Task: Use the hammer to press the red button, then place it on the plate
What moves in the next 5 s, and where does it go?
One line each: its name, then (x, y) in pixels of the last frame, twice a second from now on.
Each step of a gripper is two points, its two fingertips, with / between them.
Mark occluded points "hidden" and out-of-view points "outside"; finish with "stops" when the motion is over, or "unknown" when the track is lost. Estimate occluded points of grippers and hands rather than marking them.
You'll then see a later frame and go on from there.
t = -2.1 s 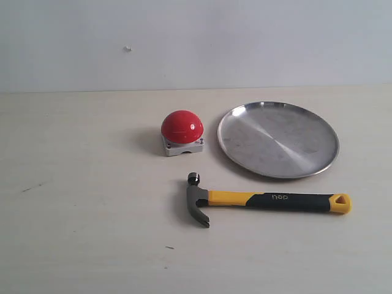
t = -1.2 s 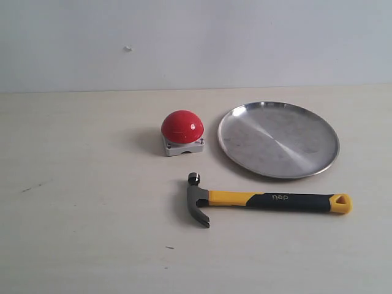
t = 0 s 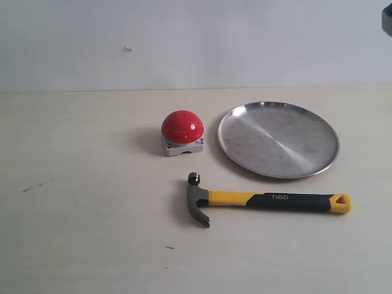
robot's right gripper: outside (311, 158)/(311, 158) (266, 184)/(266, 183) (244, 191)/(245, 180) (227, 181)/(233, 161) (221, 200)/(220, 172) (218, 216)/(214, 187) (216, 212)/(215, 184) (227, 221)/(226, 193) (221, 210)/(220, 182) (215, 211)/(216, 184)

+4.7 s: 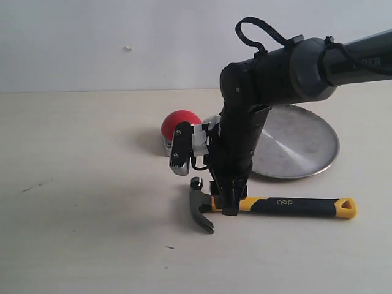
yellow and black claw hammer: (269, 206) (269, 206) (269, 206) (269, 206) (269, 206) (269, 206) (269, 206) (271, 208) (234, 208) (140, 201) (142, 203)
robot's right gripper: (219, 211)/(218, 184) (214, 212)/(215, 185) (211, 210)/(214, 184) (215, 214)/(215, 184) (220, 219)/(218, 189) (220, 220)/(219, 190) (221, 220)/(219, 197) (223, 218)/(224, 203) (192, 188)/(202, 176) (107, 148)/(123, 144) (111, 151)/(126, 146)

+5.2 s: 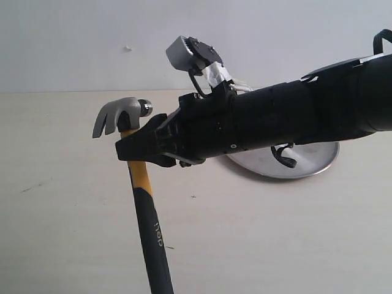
yellow and black claw hammer: (143, 203) (140, 203) (160, 208) (162, 193) (121, 168) (92, 180) (78, 177) (70, 176) (73, 178) (91, 173) (113, 167)
robot's left gripper: outside outside outside outside outside outside outside outside outside outside/(7, 165) (25, 166)/(33, 191)
robot's right gripper: (111, 150)/(127, 146) (108, 151)/(124, 147) (132, 156)/(149, 156) (148, 135)/(167, 136) (119, 96)/(139, 101) (99, 118)/(118, 123) (91, 97)/(107, 108) (95, 93)/(110, 105) (98, 100)/(113, 111) (125, 99)/(138, 113) (143, 102)/(154, 115)

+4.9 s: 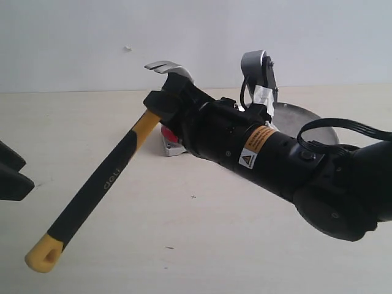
yellow and black claw hammer: (112, 167) (115, 171) (124, 156) (128, 160) (130, 158) (131, 151) (132, 146) (131, 146) (130, 146) (132, 141) (139, 110)
robot's left gripper: (22, 169)/(31, 194) (30, 156)/(43, 189) (60, 169)/(77, 194) (87, 175)/(109, 203) (109, 190)/(131, 217) (115, 195)/(124, 206) (111, 174)/(120, 184) (110, 172)/(119, 182) (109, 171)/(118, 180) (112, 166)/(122, 175) (127, 140)/(139, 145)
robot's right gripper: (147, 96)/(157, 110) (136, 105)/(146, 118) (148, 90)/(156, 103) (153, 99)/(162, 112) (153, 100)/(162, 113) (157, 102)/(165, 115) (158, 102)/(173, 127) (154, 106)/(173, 136) (147, 115)/(168, 145) (154, 130)/(179, 143) (334, 163)/(334, 163)

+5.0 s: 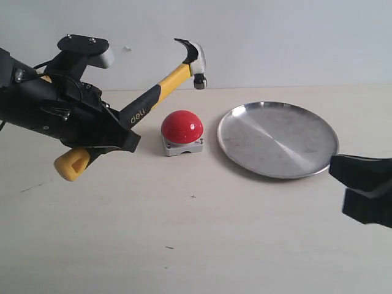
yellow and black claw hammer: (139, 110) (143, 115) (146, 121) (149, 106) (120, 65) (134, 100) (160, 114) (165, 145) stops
robot's left gripper: (127, 140)/(139, 145) (112, 158)/(126, 162) (140, 151)/(154, 156) (143, 138)/(158, 141) (104, 96)/(118, 102) (125, 128)/(141, 130) (165, 135)/(182, 135) (159, 181)/(175, 181) (162, 170)/(178, 169) stops
robot's right gripper: (334, 163)/(334, 163) (386, 185)/(386, 185) (391, 204)/(391, 204) (385, 210)/(386, 210) (384, 213)/(384, 212) stops

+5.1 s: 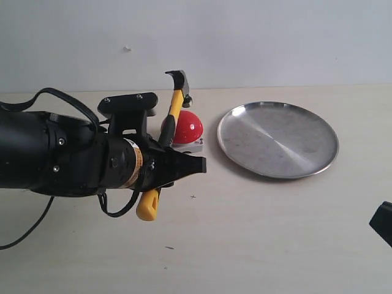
yellow and black claw hammer: (164, 145) (159, 136) (159, 118) (160, 84) (158, 100) (168, 132) (187, 134) (227, 72) (262, 107) (266, 106) (262, 106)
red dome button on grey base: (183, 132) (183, 132) (183, 132) (183, 132) (183, 132) (175, 134) (161, 135) (153, 135) (153, 135) hidden (153, 135)
robot's left gripper: (164, 171)/(180, 170) (151, 158)/(167, 160) (152, 160)/(168, 162) (155, 135)/(172, 136) (152, 143)/(168, 146) (158, 140)/(173, 143) (160, 167)/(175, 170) (228, 107)/(243, 105) (274, 135)/(286, 128) (276, 131)/(287, 125) (270, 131)/(281, 125)

